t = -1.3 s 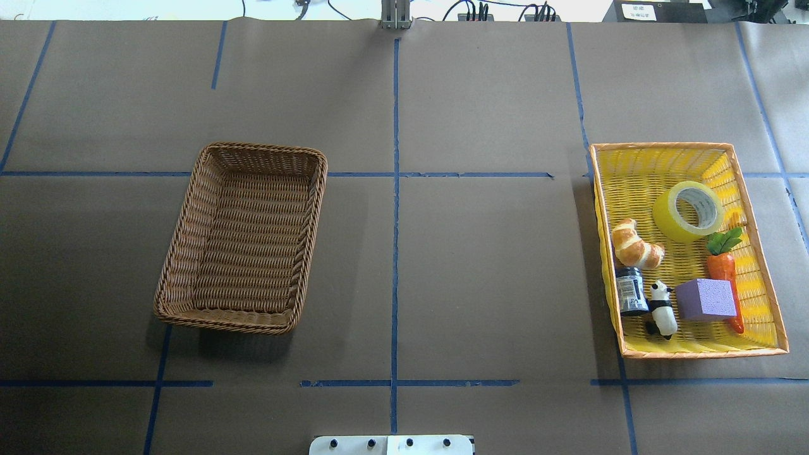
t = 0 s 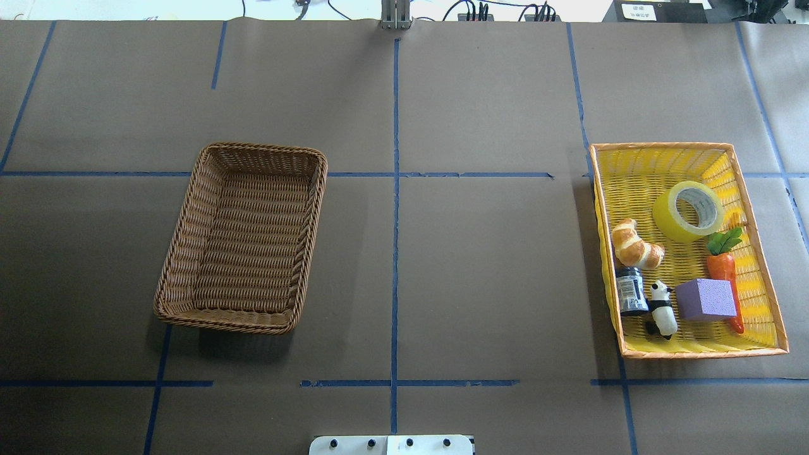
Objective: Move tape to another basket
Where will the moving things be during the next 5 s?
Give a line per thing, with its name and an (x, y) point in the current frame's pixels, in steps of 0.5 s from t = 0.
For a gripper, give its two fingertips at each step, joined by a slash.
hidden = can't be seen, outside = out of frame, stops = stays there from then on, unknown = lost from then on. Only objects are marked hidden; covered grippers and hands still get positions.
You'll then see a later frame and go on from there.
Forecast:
yellow tape roll: (689, 211) (689, 211) (689, 211) (689, 211) (689, 211) (689, 211) (693, 207) (698, 203) (701, 182) (684, 156) (620, 169)
robot's left gripper: outside outside outside outside outside outside outside outside outside outside (34, 111)/(71, 90)
robot's right gripper: outside outside (772, 194)/outside (717, 192)/(752, 177) (705, 200)/(736, 184) (699, 207)/(723, 194) (698, 213)/(720, 200) (705, 208)/(713, 205) (720, 172)/(727, 170) (690, 153)/(697, 154) (620, 184)/(626, 186)

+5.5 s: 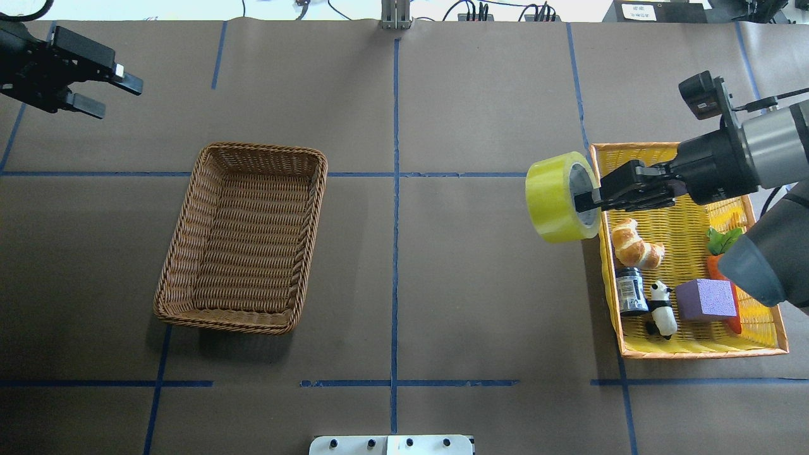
yellow tape roll: (564, 197) (498, 208) (454, 219) (413, 211) (394, 203) (383, 209) (376, 216) (370, 213) (364, 209) (348, 198) (321, 188)
robot's left gripper: (127, 109)/(160, 86) (241, 129)/(266, 91) (302, 143)/(303, 76) (329, 159)/(314, 79) (353, 197)/(340, 116) (366, 207)/(349, 124) (376, 200)/(362, 132) (376, 171)/(376, 170) (366, 168)/(366, 168) (336, 150)/(336, 150) (337, 152)/(337, 151)
robot's right gripper: (565, 207)/(570, 210) (514, 218)/(519, 221) (457, 235)/(460, 240) (416, 226)/(419, 234) (404, 222)/(407, 230) (394, 231)/(398, 239) (388, 238)/(392, 247) (387, 230)/(394, 248) (413, 216)/(422, 258) (455, 211)/(459, 250) (497, 163)/(504, 203)

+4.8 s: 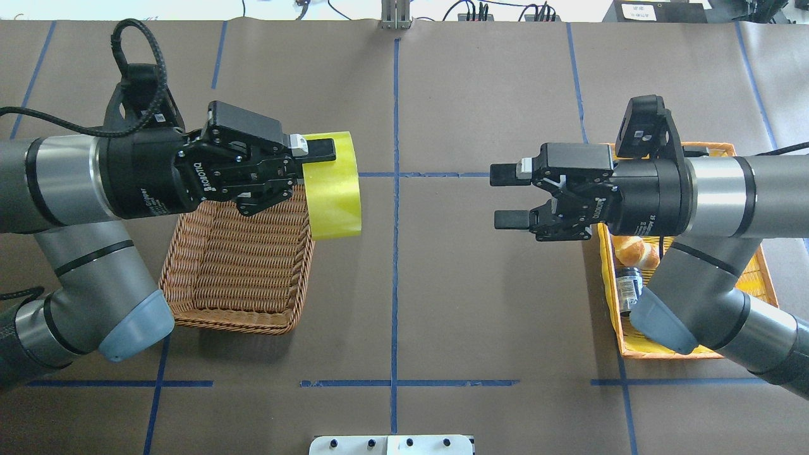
yellow tape roll: (331, 186) (301, 191) (271, 196) (253, 210) (244, 228) (243, 242) (246, 247) stops
robot's left gripper: (335, 155)/(335, 154) (331, 154)/(332, 154) (302, 170)/(303, 169) (273, 197)/(273, 197) (276, 222)/(276, 222) (273, 235)/(273, 234) (273, 239)/(276, 238) (258, 232)/(289, 222) (194, 173)/(243, 163) (32, 126)/(84, 132) outside
robot's right gripper: (487, 179)/(490, 219) (512, 141)/(528, 177) (547, 138)/(570, 167) (560, 141)/(585, 168) (561, 142)/(586, 170) (557, 145)/(583, 172) (555, 147)/(580, 174) (556, 145)/(582, 172) (612, 111)/(643, 140) (696, 107)/(739, 122) outside

